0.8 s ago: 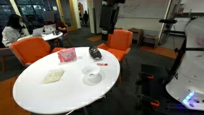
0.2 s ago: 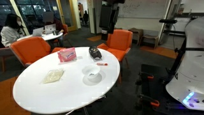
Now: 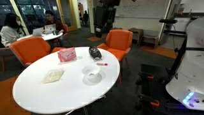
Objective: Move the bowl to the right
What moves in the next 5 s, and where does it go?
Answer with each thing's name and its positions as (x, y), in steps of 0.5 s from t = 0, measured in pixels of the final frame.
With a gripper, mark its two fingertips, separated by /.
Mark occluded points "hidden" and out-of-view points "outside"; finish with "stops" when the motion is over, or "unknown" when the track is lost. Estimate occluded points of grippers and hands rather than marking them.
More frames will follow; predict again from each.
white bowl: (91, 72) (91, 72) (91, 72) (91, 72) (91, 72) (91, 72) (92, 72) (92, 73) (98, 71) (106, 71) (108, 69)
gripper: (106, 33)/(99, 37) (109, 41)/(100, 43) (107, 53)/(99, 55) (106, 62)/(98, 64) (103, 66)/(95, 68) (98, 69)/(94, 70) (97, 70)/(96, 70) (97, 70)/(96, 70) (103, 68)/(103, 68) (111, 68)/(110, 68) (113, 66)/(113, 66)

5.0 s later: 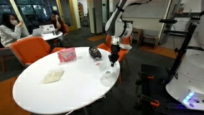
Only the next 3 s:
gripper: (113, 66)/(113, 66) (113, 67)/(113, 67) (111, 67)/(111, 68) (110, 68)/(109, 68) (113, 68)/(110, 69) (111, 60)/(106, 63) (108, 46)/(103, 50)

